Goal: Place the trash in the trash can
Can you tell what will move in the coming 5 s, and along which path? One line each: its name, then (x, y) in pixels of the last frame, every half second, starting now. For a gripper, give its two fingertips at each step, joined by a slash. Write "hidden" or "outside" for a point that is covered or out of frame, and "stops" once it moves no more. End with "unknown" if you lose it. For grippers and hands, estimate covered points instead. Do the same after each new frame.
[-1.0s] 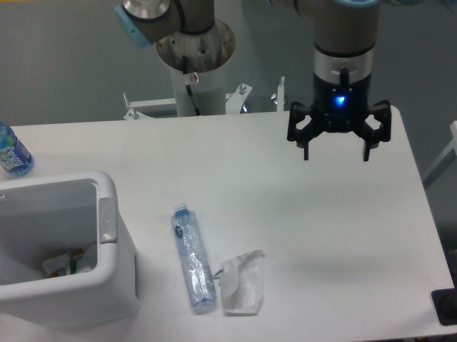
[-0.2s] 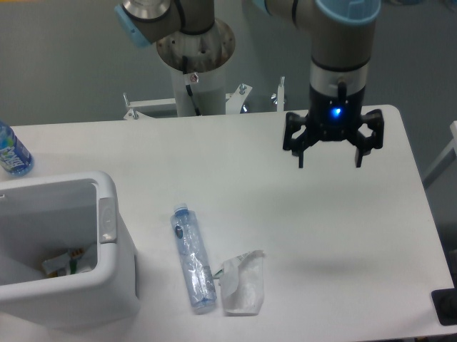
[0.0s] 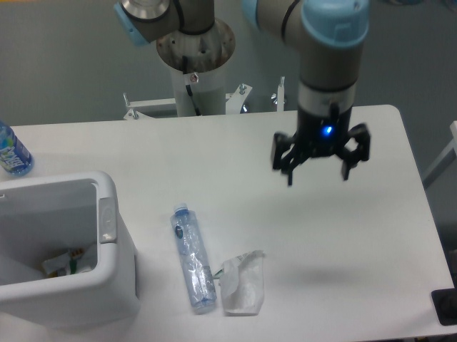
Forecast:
white plastic wrapper: (242, 283) (242, 283) (242, 283) (242, 283) (245, 284) (254, 289) (266, 296) (212, 280) (90, 255) (65, 255) (66, 256)
gripper: (338, 175)/(288, 181) (286, 239)/(243, 252) (256, 272)/(215, 282) (261, 284)/(219, 288) (256, 288)/(231, 290) (237, 290)/(237, 290) (263, 304)/(263, 304) (224, 279)/(224, 279) (42, 247)/(42, 247) (69, 231)/outside (184, 227)/(118, 236)

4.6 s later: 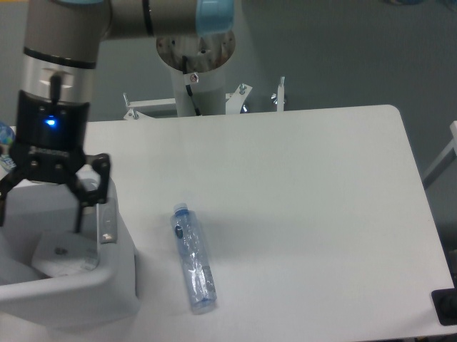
clear plastic bottle: (193, 259) (193, 259) (193, 259) (193, 259) (193, 259) (193, 259) (194, 259) (201, 260) (205, 261) (234, 266) (263, 272)
gripper: (72, 227)/outside (216, 228)/(155, 241) (277, 267)/(230, 286) (259, 280)/(217, 291) (235, 286)/(194, 291) (228, 287)/(188, 292) (227, 288)/(188, 292) (220, 289)/(195, 292) (220, 290)/(195, 292) (234, 289)/(208, 292) (314, 307)/(282, 318)

